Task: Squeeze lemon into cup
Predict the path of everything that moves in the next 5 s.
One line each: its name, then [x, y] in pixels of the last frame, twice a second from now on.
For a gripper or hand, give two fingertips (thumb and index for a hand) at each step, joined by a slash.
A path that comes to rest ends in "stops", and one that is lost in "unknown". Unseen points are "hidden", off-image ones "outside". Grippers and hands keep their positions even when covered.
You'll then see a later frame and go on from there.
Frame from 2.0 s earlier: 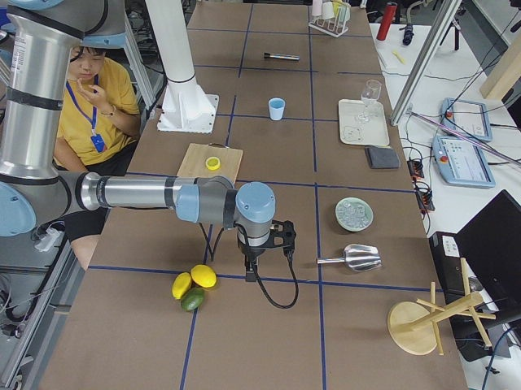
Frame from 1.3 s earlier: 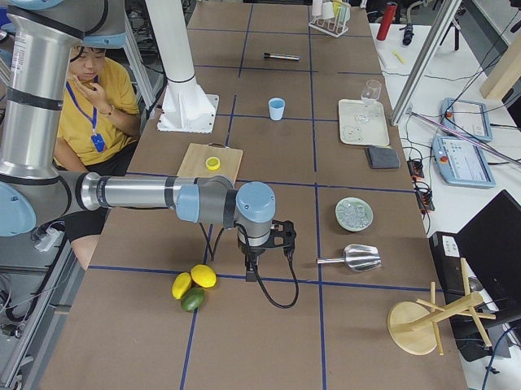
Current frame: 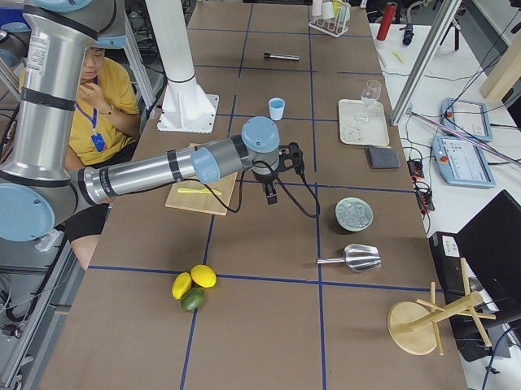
yellow lemon slice: hidden hidden [212, 163] [212, 163] [212, 163] [212, 163] [213, 163] [213, 163] [214, 160] [217, 153] [226, 135]
yellow lemon slice: hidden hidden [213, 163] [213, 163] [213, 163] [213, 163] [213, 162] [215, 162] [215, 159] [219, 150] [231, 129]
hand on the right: [86, 84]/[78, 83] outside outside [88, 85]/[71, 76] [87, 101]/[70, 96] [84, 127]/[70, 127] [82, 150]/[69, 156] outside outside outside outside
robot's right gripper: [264, 175]/[270, 199] [254, 155]/[260, 176] [241, 146]/[244, 164] [227, 148]/[228, 164] [218, 153]/[219, 168] [216, 156]/[216, 170] [213, 156]/[214, 170] [213, 158]/[214, 170] [214, 158]/[214, 168] [215, 150]/[215, 160] [219, 145]/[219, 150]

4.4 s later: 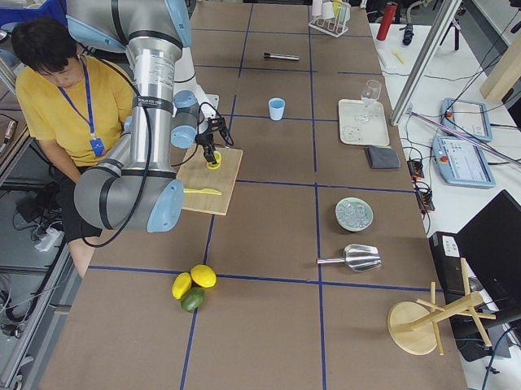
yellow lemon slice: [214, 158] [223, 140] [233, 122] [242, 105] [258, 95] [265, 93] [270, 93] [273, 96] [276, 99] hidden hidden
yellow lemon slice: [216, 156] [228, 135] [240, 114] [252, 93] [294, 85] [315, 94] [330, 107] stops
robot's right gripper: [214, 153]/[215, 164] [218, 147]/[218, 153] [224, 134]/[224, 137] [240, 104]/[240, 106] [259, 91]/[259, 93] [266, 92]/[266, 94] [269, 92]/[269, 93] [276, 93]/[276, 95] [277, 91]/[276, 99] [280, 88]/[280, 99] [296, 109]/[300, 121]

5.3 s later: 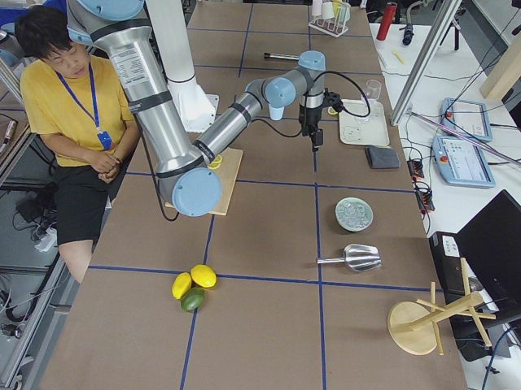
robot's left gripper: outside/[284, 3] [294, 0]/[292, 7] [305, 0]/[301, 6] outside/[313, 5] [310, 9]/[301, 12] [299, 26]/[294, 31] [297, 43]/[295, 47] [299, 51]/[297, 55] [297, 54]/[295, 59] stops
robot's right gripper: [305, 137]/[314, 151] [293, 201]/[303, 222] [255, 249]/[257, 278] [249, 254]/[250, 284] [248, 255]/[249, 285] [247, 256]/[248, 286] [245, 258]/[246, 287] [242, 260]/[242, 290] stops

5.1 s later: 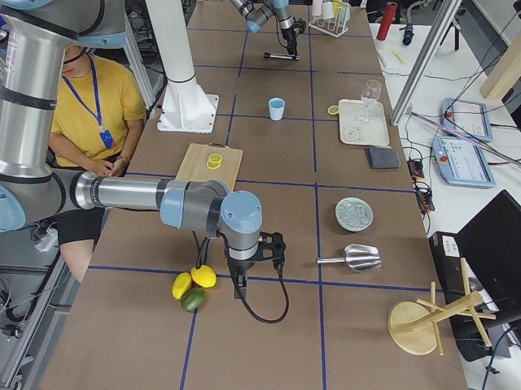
steel muddler with black tip: [282, 56] [282, 56] [282, 55] [284, 55] [295, 55] [300, 52] [298, 59] [292, 71] [287, 83] [282, 94] [282, 90]
hand on the left: [110, 163]/[112, 171] [108, 165]/[110, 172] [107, 166]/[109, 173] [107, 166]/[109, 173] [109, 166]/[112, 172] [110, 165]/[112, 172] [110, 165]/[112, 172] [109, 165]/[112, 172] [109, 166]/[112, 172] [109, 166]/[112, 172] [90, 128]/[99, 136]
robot's left gripper: [297, 56]/[295, 60] [296, 57]/[295, 60] [296, 58]/[295, 60] [298, 57]/[297, 60] [310, 56]/[307, 58] [317, 46]/[313, 48] [309, 45]/[304, 46] [303, 55]/[297, 57] [296, 71]/[290, 73] [292, 84]/[286, 86] [290, 85]/[285, 86]

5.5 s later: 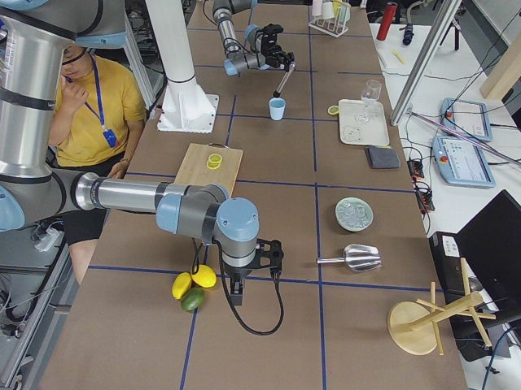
steel muddler with black tip: [284, 80] [287, 71] [290, 62] [289, 58] [285, 59] [280, 60] stops
robot's left gripper: [294, 68]/[289, 69] [304, 65]/[300, 68] [310, 63]/[306, 67] [303, 60]/[301, 64] [294, 59]/[293, 62] [292, 62]/[291, 65] [292, 61]/[291, 67] [304, 45]/[299, 56] [314, 15]/[306, 25] outside outside

